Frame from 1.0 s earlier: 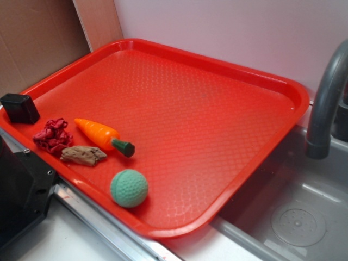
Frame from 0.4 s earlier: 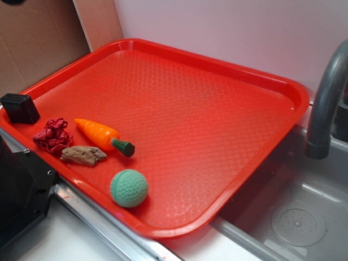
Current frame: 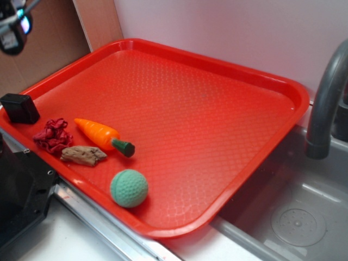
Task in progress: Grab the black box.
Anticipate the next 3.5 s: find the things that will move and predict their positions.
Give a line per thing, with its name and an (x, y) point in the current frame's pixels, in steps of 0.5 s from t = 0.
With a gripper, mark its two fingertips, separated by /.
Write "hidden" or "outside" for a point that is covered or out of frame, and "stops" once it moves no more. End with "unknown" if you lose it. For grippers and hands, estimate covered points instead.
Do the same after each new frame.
black box: (20, 108) (20, 108) (20, 108) (20, 108) (20, 108) (20, 108) (45, 85) (70, 63)
robot's right gripper: (33, 37)/(28, 52) (15, 75)/(11, 97) (15, 74)/(11, 97) (19, 83)/(10, 108) (25, 86)/(15, 111) (28, 95)/(21, 115) (34, 86)/(31, 99) (97, 37)/(102, 46)

